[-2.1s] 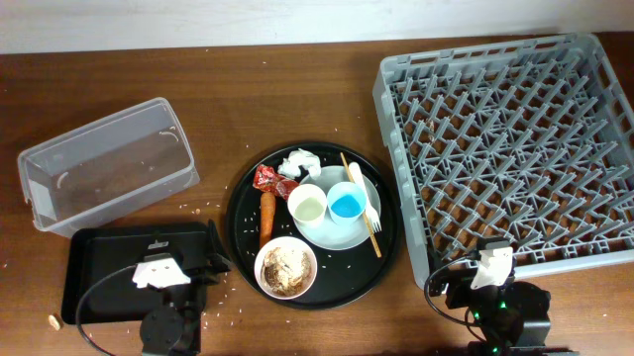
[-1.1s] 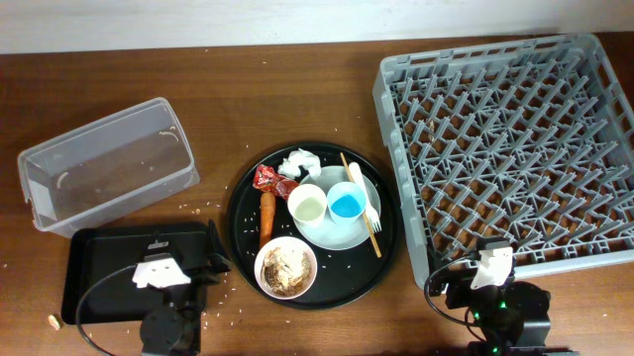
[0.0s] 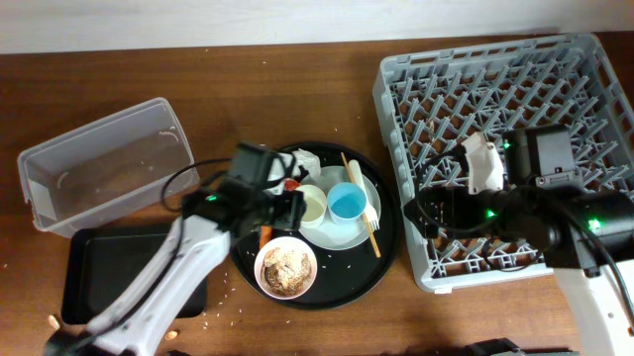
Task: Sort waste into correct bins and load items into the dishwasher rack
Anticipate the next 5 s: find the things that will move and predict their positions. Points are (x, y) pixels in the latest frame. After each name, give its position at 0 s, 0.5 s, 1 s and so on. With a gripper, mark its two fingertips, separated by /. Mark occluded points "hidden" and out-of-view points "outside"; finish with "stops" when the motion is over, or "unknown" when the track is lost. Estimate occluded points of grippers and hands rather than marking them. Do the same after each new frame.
white cup: (307, 205) (305, 182) (309, 176) (338, 199) (415, 191) (534, 236) (536, 242) (536, 242) (536, 242) (536, 242) hidden
blue cup: (346, 202) (344, 202) (343, 203) hidden (343, 203) (343, 203) (343, 203) (341, 200) (330, 190) (359, 196) (476, 196)
robot's left gripper: (274, 202)/(303, 207) (287, 199)/(287, 199) (288, 149)/(288, 149) (300, 180)/(300, 180) (301, 151)/(300, 209) (295, 152)/(304, 194) (283, 178)/(315, 195) (320, 190)/(332, 194) (310, 140)/(310, 140) (324, 176)/(324, 176) (331, 150)/(319, 212)
robot's right gripper: (406, 210)/(454, 208) (409, 212)/(459, 212) (374, 206)/(400, 182) (334, 234)/(335, 201) (456, 190)/(476, 193) (531, 228)/(559, 246) (509, 172)/(550, 189) (487, 194)/(530, 205) (444, 202)/(477, 191) (349, 238)/(355, 206) (501, 195)/(538, 204)

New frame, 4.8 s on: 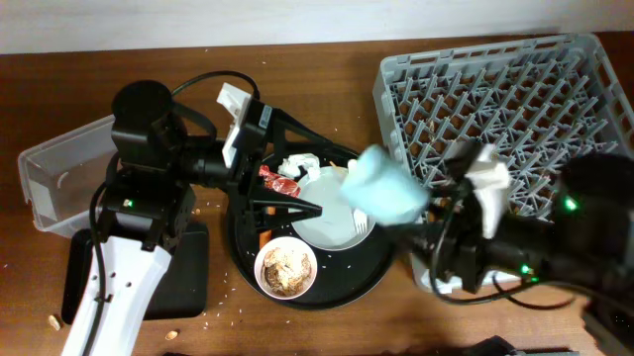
blue cup: (384, 188) (580, 205) (582, 209) (577, 211) (583, 216) stops
wooden chopstick: (369, 204) (369, 204) (369, 204) (369, 204) (369, 204) (368, 203) (367, 202) (368, 206) (396, 182) (415, 167) (415, 168)
robot's left gripper: (330, 147)/(320, 209) (331, 152)/(319, 213) (331, 153)/(319, 214) (331, 153)/(319, 214) (331, 153)/(319, 214) (195, 163)/(250, 159) (183, 178)/(239, 172) stops
robot's right gripper: (388, 228)/(406, 202) (584, 194)/(613, 216) (566, 186)/(597, 224) (553, 182)/(563, 190) (582, 209)/(585, 212) (410, 207)/(447, 196) (353, 208)/(367, 202) (357, 204)/(372, 196) (401, 142)/(402, 142) (342, 185)/(367, 185) (350, 201)/(367, 204)

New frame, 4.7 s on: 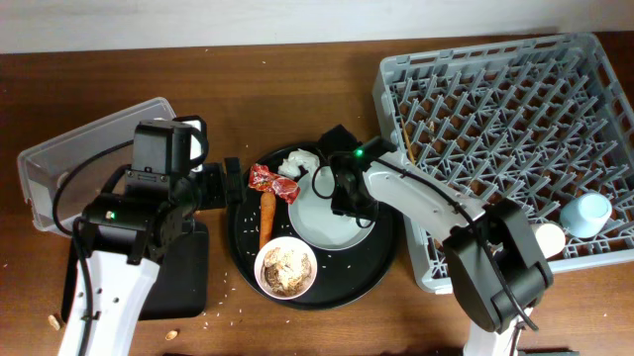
white plastic fork: hidden hidden (365, 187) (390, 151) hidden hidden hidden hidden hidden hidden hidden
light grey plate: (333, 208) (333, 208) (333, 208) (334, 208) (335, 209) (332, 211) (387, 178) (487, 116) hidden (485, 157) (485, 157)
crumpled white tissue: (300, 164) (300, 164) (300, 164) (300, 164) (300, 164) (299, 165) (311, 175) (334, 189) (334, 189) hidden hidden
red wrapper: (274, 183) (274, 183) (274, 183) (274, 183) (274, 183) (273, 183) (283, 190) (305, 201) stops
robot's left gripper: (183, 178)/(239, 171) (183, 178)/(239, 171) (183, 178)/(239, 171) (183, 178)/(239, 171) (183, 178)/(239, 172) (182, 178)/(238, 171) (182, 178)/(238, 171) (182, 178)/(238, 171) (182, 178)/(238, 171) (267, 171)/(313, 186) (331, 182)/(344, 192)
robot's right gripper: (346, 208)/(368, 212) (357, 195)/(363, 196) (350, 190)/(366, 189) (396, 149)/(399, 148) (437, 153)/(485, 142) (343, 223)/(374, 227) (390, 219)/(390, 219) (542, 120)/(542, 120) (382, 173)/(420, 166) (438, 206)/(498, 181) (437, 204)/(497, 180)

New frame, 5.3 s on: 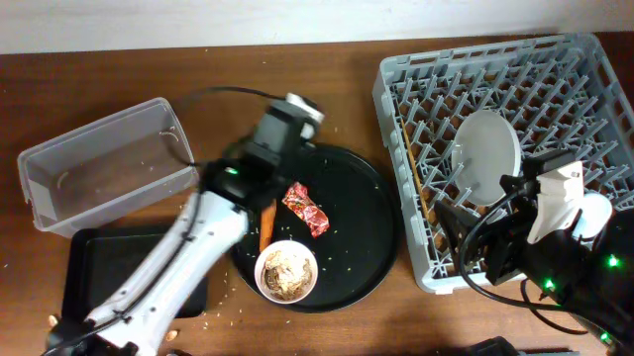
red wrapper: (305, 209) (302, 215) (261, 194) (178, 161) (119, 172) (96, 176) stops
carrot: (266, 222) (266, 222) (266, 223) (263, 225) (258, 222) (169, 265) (141, 280) stops
pink bowl: (286, 272) (287, 272) (288, 272) (290, 273) (290, 273) (292, 273) (292, 273) hidden hidden (143, 242) (150, 251)
rice and food scraps: (286, 275) (287, 275) (288, 275) (290, 276) (290, 276) (292, 277) (292, 277) hidden hidden (153, 278) (153, 278)
robot's left gripper: (293, 140)/(293, 140) (273, 163)/(300, 175) (316, 194)/(316, 194) (100, 119)/(136, 112) (262, 217)/(279, 220) (157, 261)/(167, 256) (278, 235)/(301, 247) (318, 285)/(318, 285) (187, 239)/(187, 239) (153, 235)/(153, 235) (164, 245)/(164, 245)

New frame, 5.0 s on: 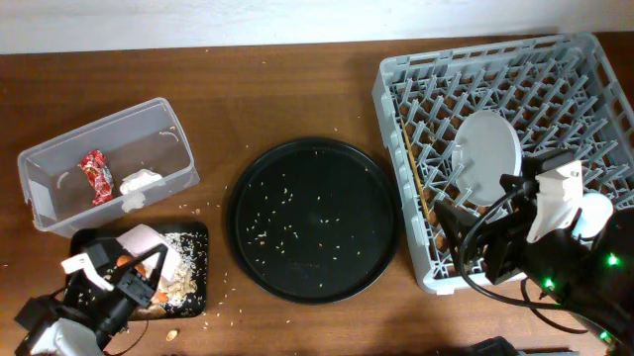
pink bowl: (150, 251) (154, 240) (290, 163) (430, 129) (459, 131) (457, 133) (454, 136) (457, 127) (426, 162) stops
robot's left gripper: (164, 245)/(164, 245) (166, 230)/(166, 230) (271, 161)/(271, 161) (477, 116)/(477, 116) (433, 108)/(447, 114) (231, 133)/(289, 145) (77, 183)/(148, 165) stops
robot's right gripper: (436, 203)/(497, 179) (437, 203)/(497, 179) (437, 204)/(497, 180) (436, 203)/(497, 179) (436, 203)/(497, 179) (427, 202)/(484, 174) (463, 150)/(481, 168) (480, 114)/(481, 114) (403, 140)/(428, 120) (466, 240)/(535, 204) (442, 214)/(489, 214)

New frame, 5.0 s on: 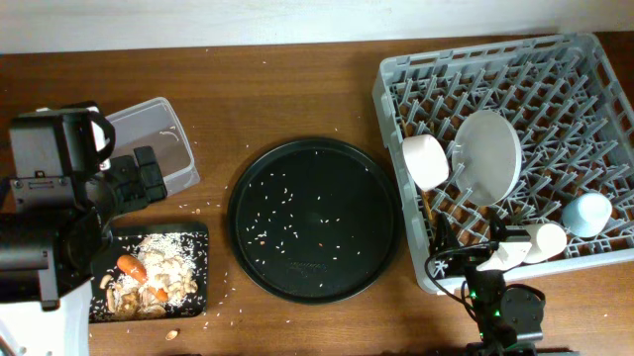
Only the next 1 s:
robot's left gripper: (77, 183)/(149, 165) (106, 173)/(177, 162) (168, 227)/(221, 222)

